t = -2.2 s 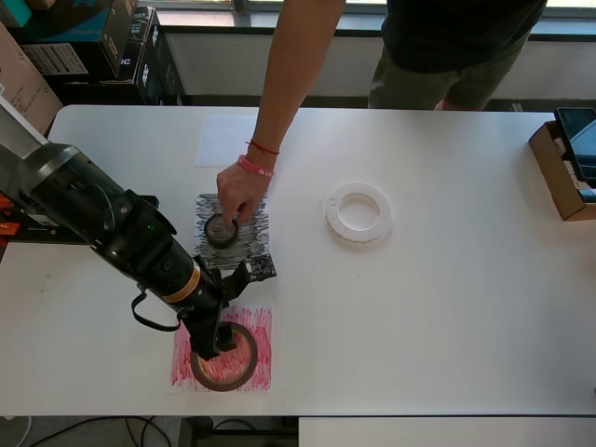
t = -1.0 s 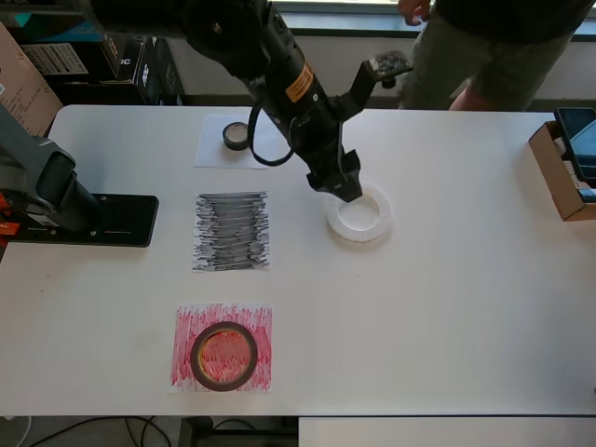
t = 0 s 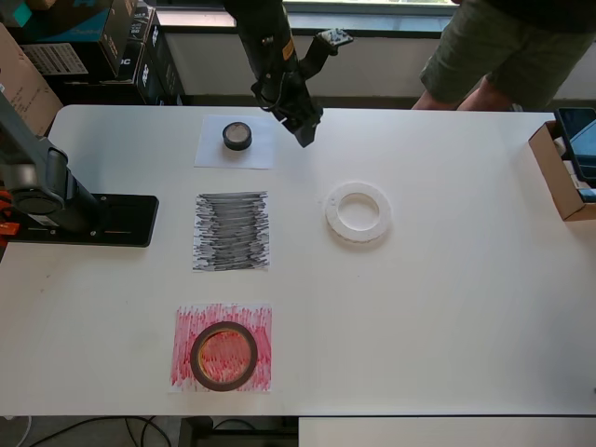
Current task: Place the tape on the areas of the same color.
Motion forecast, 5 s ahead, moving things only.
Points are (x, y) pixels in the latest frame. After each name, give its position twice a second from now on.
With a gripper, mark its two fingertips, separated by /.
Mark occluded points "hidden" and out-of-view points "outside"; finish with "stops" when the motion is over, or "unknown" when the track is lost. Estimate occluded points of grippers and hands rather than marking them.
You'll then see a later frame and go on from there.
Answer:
small black tape roll: (237, 136) (237, 136) (237, 136) (237, 136) (237, 136) (237, 136) (237, 136) (237, 136) (237, 136) (238, 137) (246, 126)
robot's right gripper: (288, 119)/(304, 133) (282, 122)/(298, 137) (249, 111)/(266, 123) (243, 112)/(261, 123) (232, 107)/(250, 117) (229, 124)/(247, 133) (220, 119)/(238, 127) (218, 122)/(236, 131) (218, 126)/(235, 134) (223, 133)/(228, 135) (235, 119)/(239, 121)

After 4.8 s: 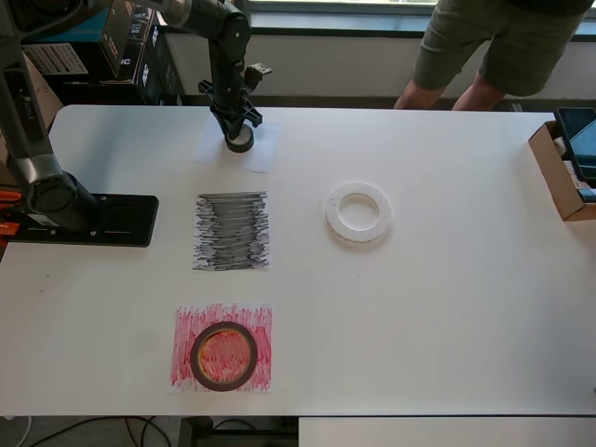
small black tape roll: (239, 138) (236, 103) (229, 137) (228, 217) (230, 221) (231, 226) stops
robot's right gripper: (231, 132)/(234, 134) (225, 88)/(228, 89) (212, 130)/(216, 132) (220, 201)/(223, 204) (232, 214)/(235, 217) (222, 210)/(225, 213) (221, 204)/(235, 216) (252, 143)/(266, 156) (336, 129)/(350, 145) (338, 176)/(354, 189) (334, 186)/(348, 199)

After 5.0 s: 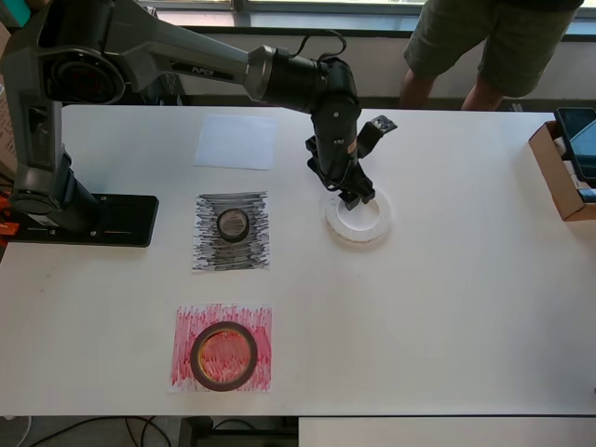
white tape roll: (359, 212) (359, 212) (359, 212) (359, 213) (358, 228) (357, 199) (324, 133) (264, 118) (250, 134) (236, 141) (236, 141)
robot's right gripper: (334, 186)/(348, 199) (329, 169)/(345, 180) (327, 185)/(342, 197) (326, 200)/(339, 213) (330, 205)/(336, 210) (352, 188)/(358, 194) (290, 82)/(297, 85) (230, 97)/(237, 99) (226, 122)/(232, 124) (211, 131)/(218, 133) (211, 130)/(218, 133)

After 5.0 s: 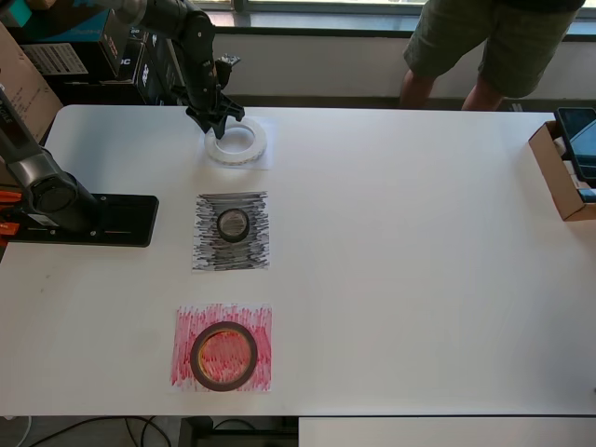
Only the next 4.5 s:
robot's right gripper: (211, 130)/(218, 133) (210, 126)/(227, 132) (269, 53)/(287, 59) outside outside (54, 16)/(29, 12) (149, 168)/(148, 169) (163, 162)/(163, 162) stops

